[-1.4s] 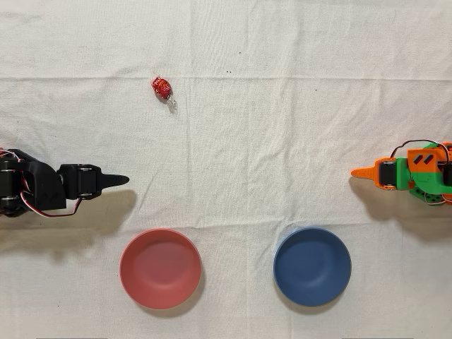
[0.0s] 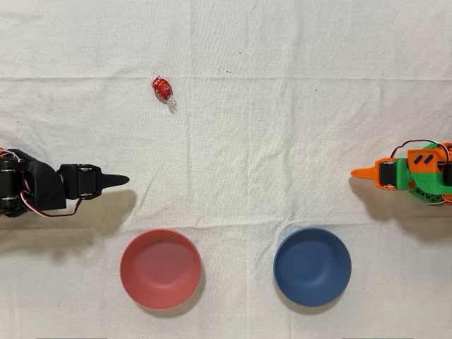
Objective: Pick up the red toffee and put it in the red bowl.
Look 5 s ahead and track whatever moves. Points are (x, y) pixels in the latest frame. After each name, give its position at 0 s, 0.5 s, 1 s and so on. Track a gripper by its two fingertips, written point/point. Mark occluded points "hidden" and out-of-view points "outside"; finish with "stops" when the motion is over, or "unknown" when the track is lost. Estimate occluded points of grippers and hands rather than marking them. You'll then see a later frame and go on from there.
gripper: (127, 179)/(127, 179) (127, 179)/(127, 179) (127, 178)/(127, 178) (123, 174)/(123, 174) (133, 129)/(133, 129) (137, 97)/(137, 97) (140, 77)/(140, 77) (148, 82)/(148, 82) (154, 84)/(162, 74) (154, 88)/(169, 68) (158, 86)/(172, 68)

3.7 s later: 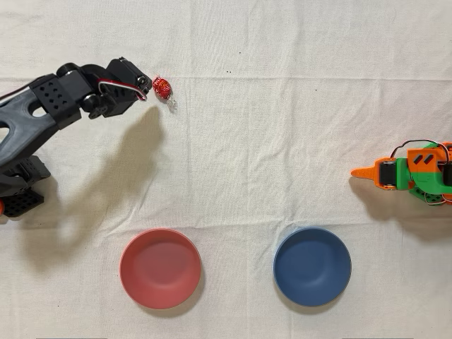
red wrapped toffee: (163, 90) (164, 90) (165, 90) (165, 90) (165, 90) (167, 89) (164, 91) (159, 95) (158, 107) (167, 135) (180, 182)
gripper: (150, 86)/(150, 86) (154, 85)/(168, 69) (156, 86)/(170, 66) (159, 87)/(173, 69) (161, 88)/(174, 70) (162, 88)/(171, 75) (162, 88)/(166, 82) (159, 91)/(164, 85) (153, 97)/(158, 91) (168, 131)/(173, 125) (183, 179)/(189, 174)

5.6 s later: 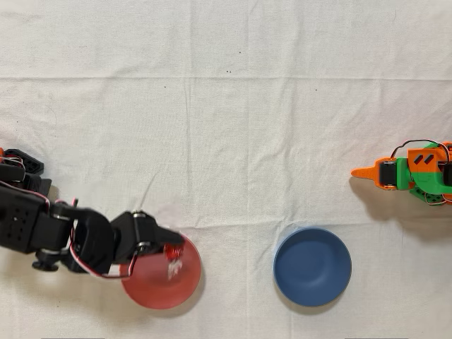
red wrapped toffee: (174, 251) (165, 269) (160, 277) (170, 263) (176, 255) stops
gripper: (176, 245)/(183, 241) (166, 272)/(172, 270) (163, 275)/(170, 274) (163, 273)/(173, 270) (159, 279)/(181, 276) (159, 281)/(183, 278) (173, 251)/(188, 252) (160, 207)/(161, 208) (151, 184)/(151, 184) (137, 178)/(137, 178) (130, 180)/(130, 180)

